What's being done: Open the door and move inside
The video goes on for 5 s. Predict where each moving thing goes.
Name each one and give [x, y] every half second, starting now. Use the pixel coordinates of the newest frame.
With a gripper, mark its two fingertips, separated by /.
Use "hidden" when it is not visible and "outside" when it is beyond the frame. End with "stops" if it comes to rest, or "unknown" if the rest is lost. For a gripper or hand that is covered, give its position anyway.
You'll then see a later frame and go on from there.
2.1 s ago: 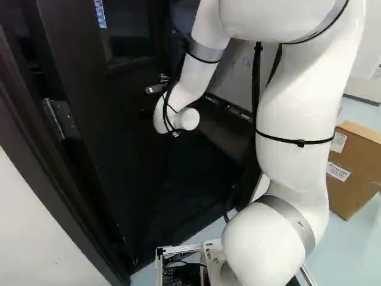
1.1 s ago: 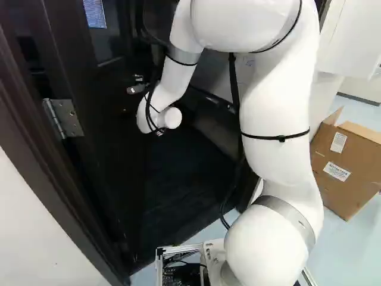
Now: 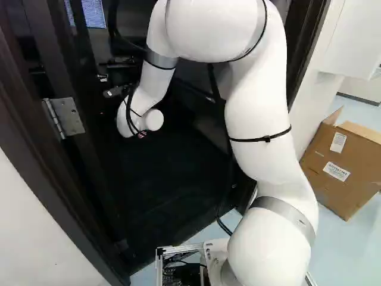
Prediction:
dark wooden door: [80, 111] [74, 112] [70, 113] stops
robot's right gripper: [100, 114]/[124, 105] [87, 118]/[112, 107] [79, 122]/[104, 108] [84, 121]/[108, 108] [95, 119]/[119, 107] [106, 118]/[129, 107] [117, 118]/[139, 107] [127, 118]/[149, 107] [131, 118]/[153, 108] [145, 117]/[168, 109] [167, 119]/[190, 114]

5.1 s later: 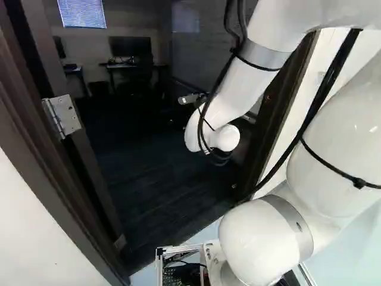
dark wooden door: [68, 113] [68, 113] [68, 113] [68, 113] [66, 114] [57, 119] [46, 134] [40, 159] [36, 177] [36, 167] [37, 166]
robot's right gripper: [171, 120]/[195, 115] [188, 125]/[213, 123] [196, 129]/[222, 128] stops

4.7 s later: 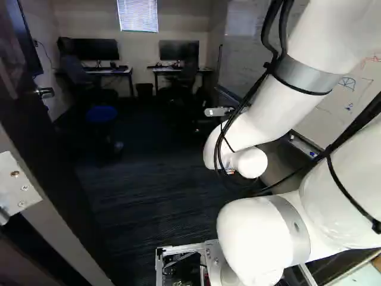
dark wooden door: [37, 164] [37, 167] [36, 182] [33, 200] [29, 217] [27, 237] [23, 257] [14, 276] hidden hidden hidden

